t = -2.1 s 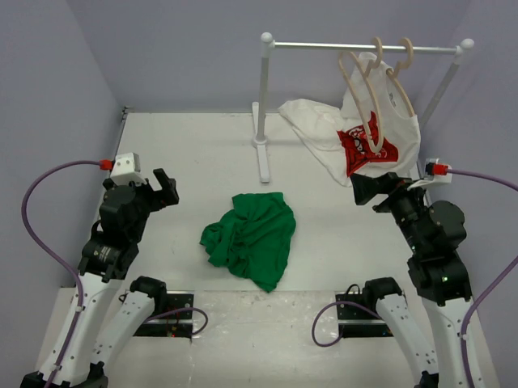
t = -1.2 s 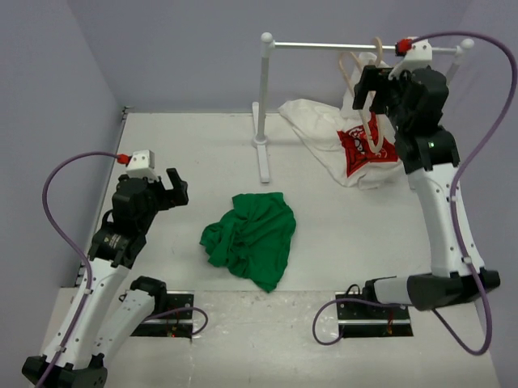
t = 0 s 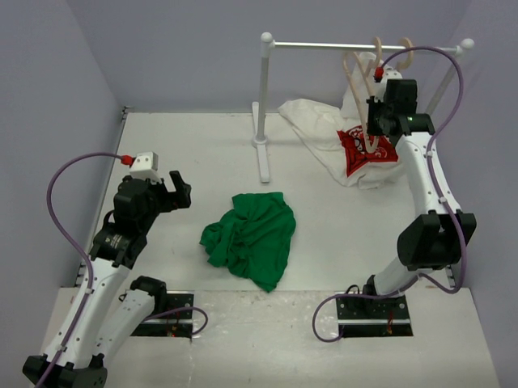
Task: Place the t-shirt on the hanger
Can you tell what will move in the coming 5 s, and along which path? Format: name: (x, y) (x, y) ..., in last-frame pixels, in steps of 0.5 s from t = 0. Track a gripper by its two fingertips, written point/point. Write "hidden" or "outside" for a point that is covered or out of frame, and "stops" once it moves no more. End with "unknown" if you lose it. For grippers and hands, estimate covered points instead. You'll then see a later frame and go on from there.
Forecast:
green t-shirt: (253, 237) (253, 237) (253, 237) (253, 237) (253, 237) (255, 236) (259, 237) (261, 249) (263, 257) (265, 255) (267, 253)
beige hanger: (365, 95) (365, 95) (362, 95) (357, 103) (352, 112) (350, 116) (351, 115) (352, 113) (343, 116) (347, 117) (353, 119)
robot's left gripper: (159, 188)/(189, 186) (161, 189)/(190, 187) (161, 189)/(191, 187) (178, 194)/(204, 192) (217, 220)/(239, 222) (240, 216)/(240, 216) (279, 216)/(279, 216) (249, 231)/(269, 245) (207, 250)/(229, 248) (234, 230)/(234, 230) (272, 199)/(272, 199)
robot's right gripper: (370, 127)/(372, 126) (371, 127)/(372, 127) (367, 126)/(368, 126) (370, 116)/(371, 116) (357, 153)/(358, 153) (354, 161)/(355, 161) (360, 163)/(361, 163) (358, 160)/(359, 160) (352, 161)/(353, 161) (350, 161)/(351, 161) (355, 162)/(356, 162)

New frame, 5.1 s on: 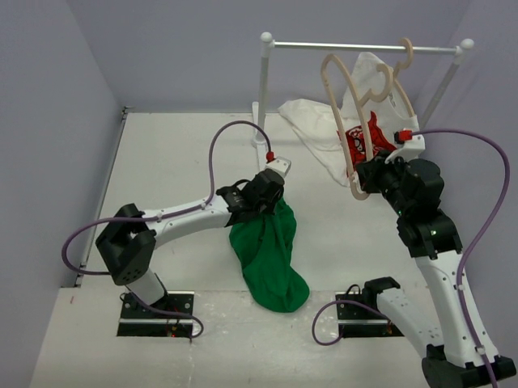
green t-shirt: (268, 252) (268, 252) (268, 252) (268, 252) (265, 245) (257, 227) (250, 217) (250, 216) (249, 215) stops
beige hanger: (354, 120) (351, 121) (347, 123) (343, 123) (325, 134) (297, 163) (288, 186) (285, 195) (280, 199) (284, 192) (276, 187)
robot's left gripper: (269, 198)/(274, 200) (255, 200)/(260, 202) (260, 222)/(265, 225) (261, 223)/(264, 224) (248, 203)/(248, 203) (231, 165)/(231, 165) (232, 153)/(232, 153) (231, 151)/(231, 151) stops
robot's right gripper: (357, 164)/(358, 164) (355, 164)/(356, 164) (352, 166)/(353, 166) (351, 166)/(352, 166) (340, 171)/(341, 171) (312, 202)/(313, 202) (313, 220)/(313, 220) (308, 227)/(309, 226) (306, 228)/(306, 228) (310, 223)/(311, 223) (299, 215)/(300, 214)

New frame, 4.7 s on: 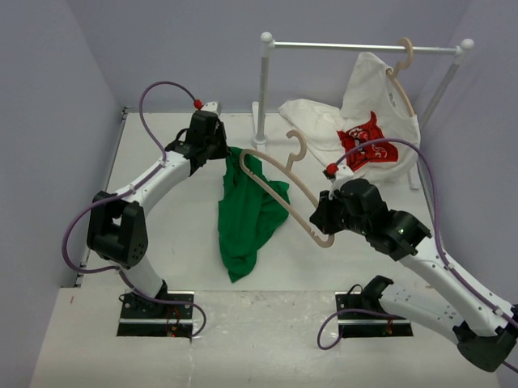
green t-shirt: (248, 211) (247, 213) (246, 213) (238, 196) (211, 168) (186, 150) (200, 144) (217, 147) (229, 153) (232, 170) (233, 177)
beige hanger: (287, 188) (268, 185) (265, 189) (253, 166) (233, 140) (212, 138) (222, 131) (240, 128) (262, 141) (263, 163) (261, 166)
robot's left gripper: (228, 150)/(228, 150) (226, 149)/(226, 149) (218, 150)/(218, 150) (218, 150)/(218, 150) (191, 110)/(191, 110) (215, 135)/(215, 135) (230, 134)/(230, 134) (197, 111)/(227, 116) (207, 71)/(237, 102) (261, 107)/(263, 139) (260, 132)/(258, 161)
robot's right gripper: (311, 218)/(312, 217) (292, 215)/(293, 215) (291, 220)/(292, 219) (283, 197)/(283, 196) (260, 166)/(260, 165) (244, 175)/(245, 174) (246, 161)/(246, 160) (261, 154)/(262, 154) (291, 175)/(292, 174) (301, 189)/(301, 188) (306, 190)/(306, 189)

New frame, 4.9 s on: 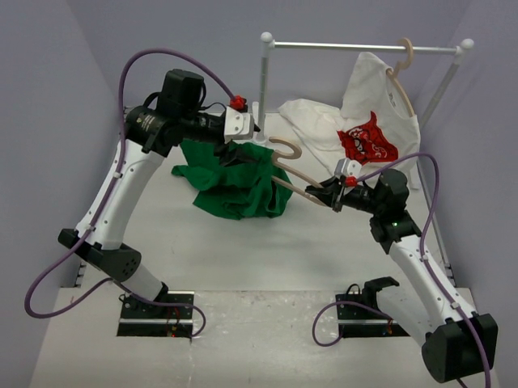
beige hanger: (261, 166) (261, 167) (260, 166) (260, 164) (260, 164) (260, 164) (260, 162) (250, 147) (248, 133) (254, 131) (254, 132)
robot's left gripper: (261, 132)/(258, 160) (259, 151)/(258, 165) (258, 150)/(258, 164) (257, 129)/(259, 159) (257, 140)/(258, 157) (258, 155)/(258, 157) (256, 154)/(256, 155) (245, 144)/(246, 145) (242, 132)/(242, 133) stops
robot's right gripper: (306, 189)/(306, 188) (307, 190)/(307, 189) (306, 188)/(306, 187) (306, 187)/(306, 186) (307, 187)/(307, 186) (309, 187)/(309, 186) (306, 184)/(310, 177) (317, 159)/(337, 152) (297, 165)/(310, 163) (265, 171)/(270, 170) (296, 156)/(296, 156)

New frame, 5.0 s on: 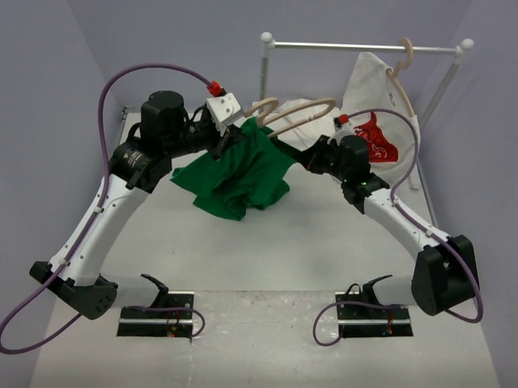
green t-shirt: (236, 171) (264, 171) (272, 170) (275, 173) (277, 178) (282, 184) (288, 191) (297, 192) (306, 190) (305, 189) (301, 186)
beige hanger: (254, 133) (262, 148) (271, 148) (276, 151) (281, 156) (285, 162) (287, 168) (298, 166) (313, 161) stops
robot's left gripper: (245, 134)/(245, 134) (248, 150)/(249, 150) (253, 152)/(253, 153) (264, 143)/(264, 144) (262, 147)/(262, 147) (270, 163)/(270, 163) (272, 168)/(272, 168) (217, 127)/(238, 143) (223, 134)/(241, 151) (235, 144)/(235, 144) (222, 135)/(225, 137)
robot's right gripper: (296, 156)/(296, 156) (346, 128)/(347, 128) (348, 118)/(348, 118) (316, 128)/(316, 128) (316, 137)/(333, 130) (289, 157)/(295, 139) (284, 144)/(284, 143) (313, 125)/(313, 125) (325, 124)/(325, 124) stops

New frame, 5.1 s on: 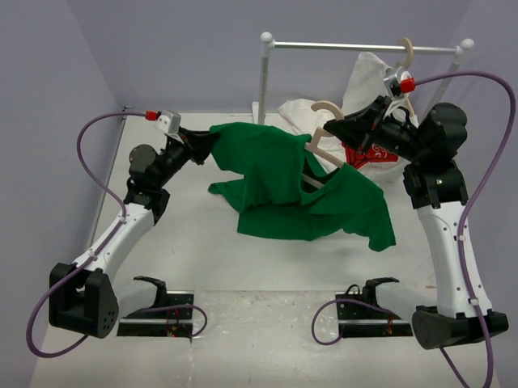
green t-shirt: (300, 186) (301, 185) (306, 183) (321, 168) (351, 158) (330, 165) (331, 143) stops
beige hanger: (311, 158) (312, 157) (320, 150) (348, 129) (372, 107) (341, 115) (348, 89) stops
robot's left gripper: (216, 132)/(219, 134) (211, 132)/(211, 132) (187, 139)/(197, 136) (154, 122)/(178, 117) (160, 139)/(187, 138) (170, 176)/(196, 179) (175, 187)/(202, 192) (177, 187)/(203, 193) (156, 190)/(185, 186) (124, 183)/(154, 169) (125, 188)/(155, 174)
robot's right gripper: (326, 124)/(326, 123) (327, 123)/(327, 122) (329, 123)/(329, 123) (391, 88)/(392, 88) (388, 74)/(389, 74) (355, 74)/(355, 74) (359, 50)/(360, 50) (355, 58)/(356, 58) (345, 81)/(376, 83) (363, 145)/(395, 150) (363, 186)/(395, 188)

